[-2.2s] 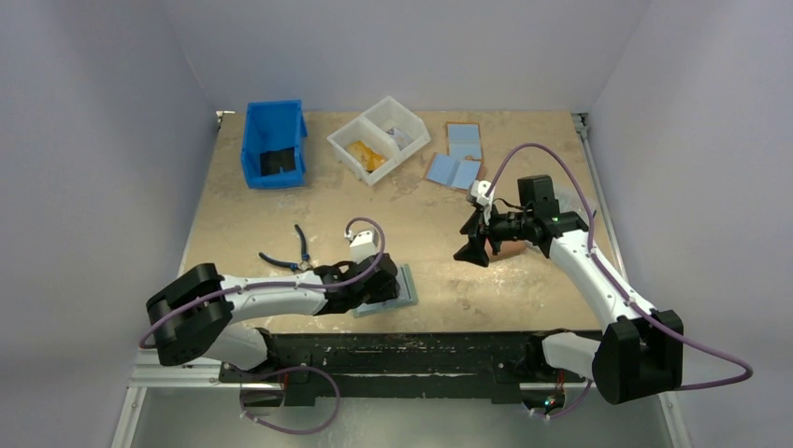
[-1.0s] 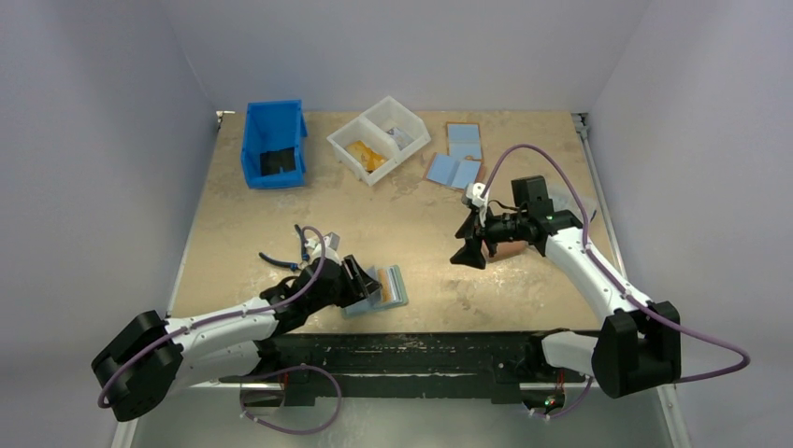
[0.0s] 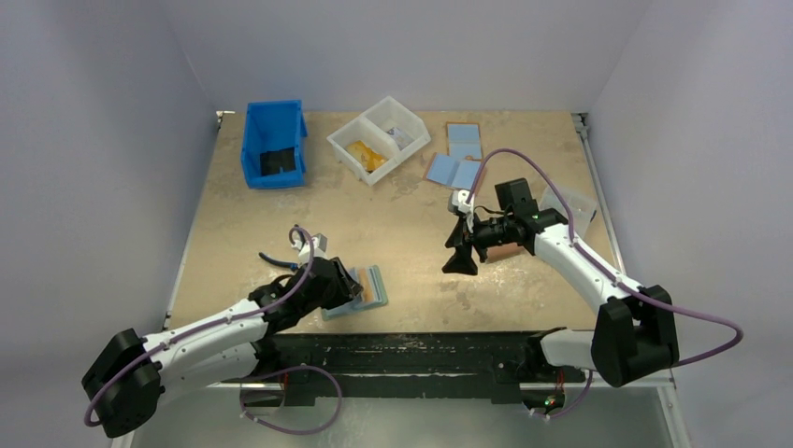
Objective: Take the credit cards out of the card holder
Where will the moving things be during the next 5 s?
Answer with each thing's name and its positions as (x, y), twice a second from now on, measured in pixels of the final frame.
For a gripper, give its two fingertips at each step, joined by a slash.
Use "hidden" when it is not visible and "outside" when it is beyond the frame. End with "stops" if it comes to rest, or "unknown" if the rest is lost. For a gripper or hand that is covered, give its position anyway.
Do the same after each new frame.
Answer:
teal card holder: (353, 292) (348, 291) (345, 291) (348, 289) (352, 286) (392, 272) (407, 258) (410, 254) (415, 252) stops
grey credit card: hidden hidden hidden hidden (343, 282) (383, 268) (407, 255) (413, 251) stops
orange credit card: (364, 287) (360, 288) (356, 288) (359, 286) (363, 283) (404, 277) hidden hidden hidden hidden hidden
robot's left gripper: (349, 291)/(360, 287) (340, 292)/(352, 287) (329, 291)/(341, 287) (329, 291)/(334, 289) (341, 284)/(342, 284) (383, 270)/(384, 270) (403, 257)/(404, 258) stops
robot's right gripper: (442, 269)/(445, 246) (442, 270)/(444, 246) (441, 270)/(444, 247) (441, 270)/(444, 247) (439, 273)/(440, 249) (428, 275)/(430, 260) (420, 267)/(423, 261) stops

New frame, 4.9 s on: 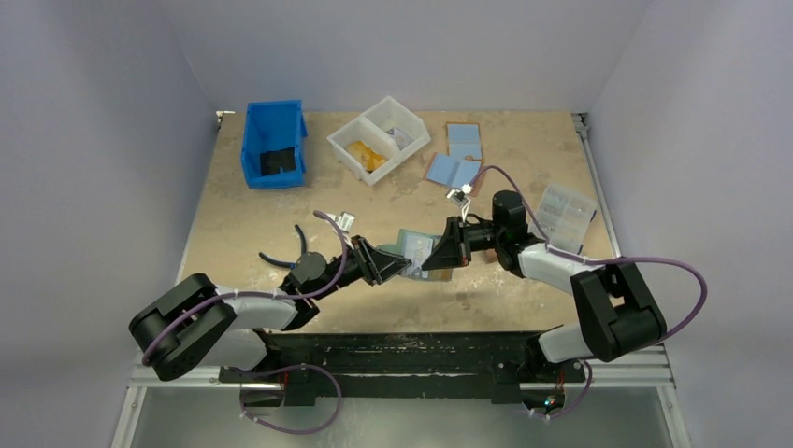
teal card holder: (420, 255) (416, 256) (414, 267) (417, 279) (415, 278) (411, 280) stops
grey credit card: (418, 254) (414, 255) (412, 265) (415, 275) (417, 274) (420, 268) (423, 262) (426, 260) stops
robot's left gripper: (406, 258)/(410, 260) (404, 260)/(404, 261) (399, 274)/(399, 274) (394, 288)/(395, 288) (391, 289)/(392, 288) (385, 291)/(386, 290) (379, 287)/(382, 285) (364, 268)/(370, 267) (354, 256)/(375, 258) (386, 218)/(404, 230) (416, 243)/(430, 258)
robot's right gripper: (421, 266)/(421, 266) (419, 265)/(419, 265) (414, 276)/(414, 276) (419, 284)/(419, 284) (424, 280)/(425, 280) (428, 274)/(428, 274) (430, 269)/(430, 269) (433, 265)/(433, 265) (437, 262)/(437, 262) stops

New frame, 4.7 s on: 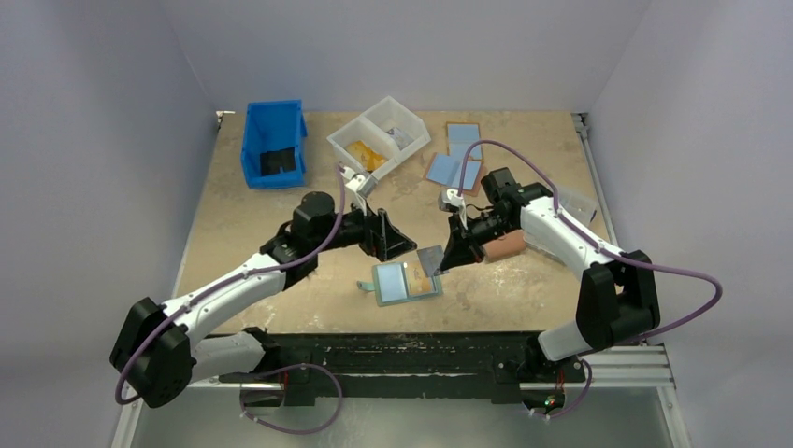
grey credit card: (431, 260) (432, 262) (435, 261) (412, 213) (410, 203) (409, 196) (405, 179) (403, 133) (402, 116) stops
robot's left gripper: (399, 231)/(416, 245) (423, 244)/(433, 255) (433, 253)/(433, 254) (399, 207)/(399, 208) (396, 195)/(397, 195) (399, 192)/(399, 193) (357, 184)/(385, 181) (312, 205)/(351, 208) (290, 212)/(331, 217) (281, 205)/(321, 207) (282, 204)/(321, 206)
robot's right gripper: (440, 265)/(440, 265) (441, 267)/(441, 267) (442, 272)/(440, 259) (440, 224)/(437, 199) (429, 208)/(425, 189) (421, 197)/(421, 196) (419, 185)/(419, 185) (416, 129)/(416, 129) (413, 116)/(413, 116) (410, 120)/(410, 120) (409, 124)/(409, 124)

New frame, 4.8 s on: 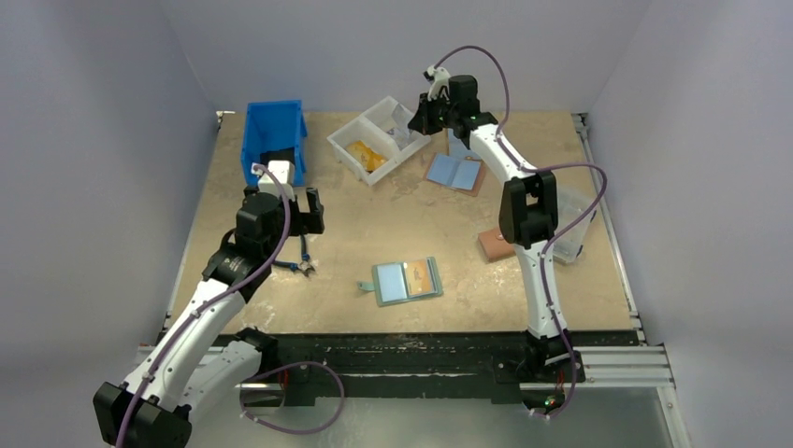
grey credit card: (403, 120) (396, 122) (392, 124) (393, 129) (396, 135) stops
robot's left gripper: (282, 204)/(321, 206) (281, 204)/(320, 205) (282, 203)/(320, 205) (282, 204)/(320, 206) (286, 203)/(324, 206) (328, 218)/(356, 222) (385, 266)/(404, 268) (387, 273)/(403, 271) (389, 275)/(401, 272) (392, 279)/(404, 276) (397, 279)/(409, 276)
robot's right gripper: (410, 125)/(410, 125) (404, 129)/(404, 129) (398, 129)/(399, 129) (394, 130)/(402, 128) (410, 128)/(420, 125) (420, 172)/(425, 161) (439, 241)/(444, 234) (435, 238)/(440, 234) (425, 253)/(429, 251) (424, 260)/(429, 259) (425, 265)/(428, 265)

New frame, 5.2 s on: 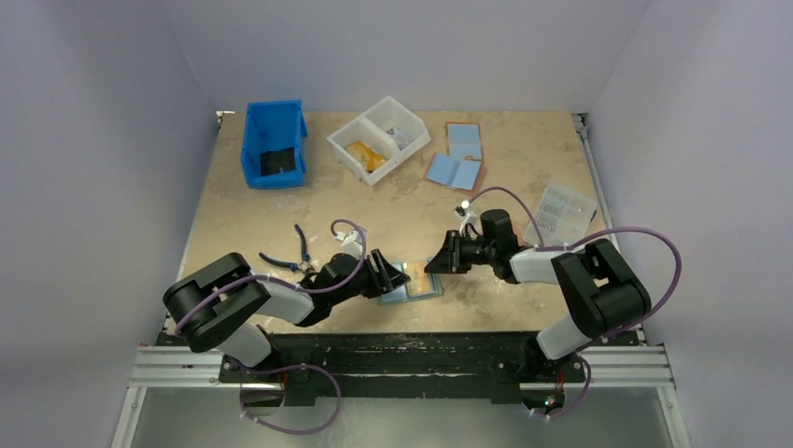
teal card holder: (408, 281) (408, 281) (408, 282) (402, 285) (394, 288) (394, 287) (396, 284) (396, 286) (395, 290) (386, 291) (379, 289)
orange credit card: (419, 277) (418, 277) (416, 277) (409, 278) (403, 285) (401, 285) (404, 282) (401, 284) (397, 288) (391, 289) (384, 289)
robot's left gripper: (397, 280)/(409, 277) (400, 279)/(411, 276) (404, 280)/(411, 277) (399, 282)/(400, 282) (387, 274)/(391, 270) (388, 277)/(399, 268) (395, 275)/(395, 274) (388, 279)/(389, 279) (385, 282)/(386, 282) (377, 283)/(378, 283) (371, 280)/(373, 280)
robot's right gripper: (425, 268)/(427, 268) (425, 268)/(428, 268) (420, 264)/(420, 264) (413, 265)/(413, 265) (411, 276)/(412, 276) (411, 276)/(412, 276) (414, 275)/(414, 275) (413, 273)/(413, 273) (412, 270)/(416, 268) (412, 272)/(417, 259) (416, 273)/(419, 249)

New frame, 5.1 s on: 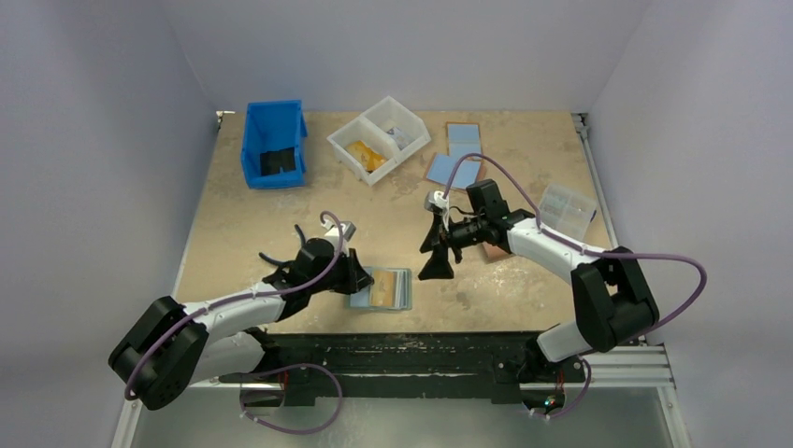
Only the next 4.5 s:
orange credit card: (383, 288) (383, 286) (384, 285) (384, 283) (384, 280) (375, 276) (368, 272) (368, 270) (378, 273) (383, 273)
robot's left gripper: (371, 279)/(372, 279) (371, 275)/(372, 275) (373, 274)/(374, 274) (373, 271)/(375, 272) (372, 270)/(374, 270) (364, 266)/(365, 266) (363, 262)/(364, 262) (363, 259)/(364, 259) (374, 261)/(376, 261) (381, 261)/(382, 261)
robot's right gripper: (418, 276)/(420, 251) (422, 273)/(420, 242) (426, 278)/(422, 244) (423, 281)/(418, 249) (415, 286)/(411, 257) (413, 286)/(409, 257) (398, 294)/(395, 277) (393, 288)/(392, 269) (393, 273)/(388, 247) (390, 276)/(385, 260)

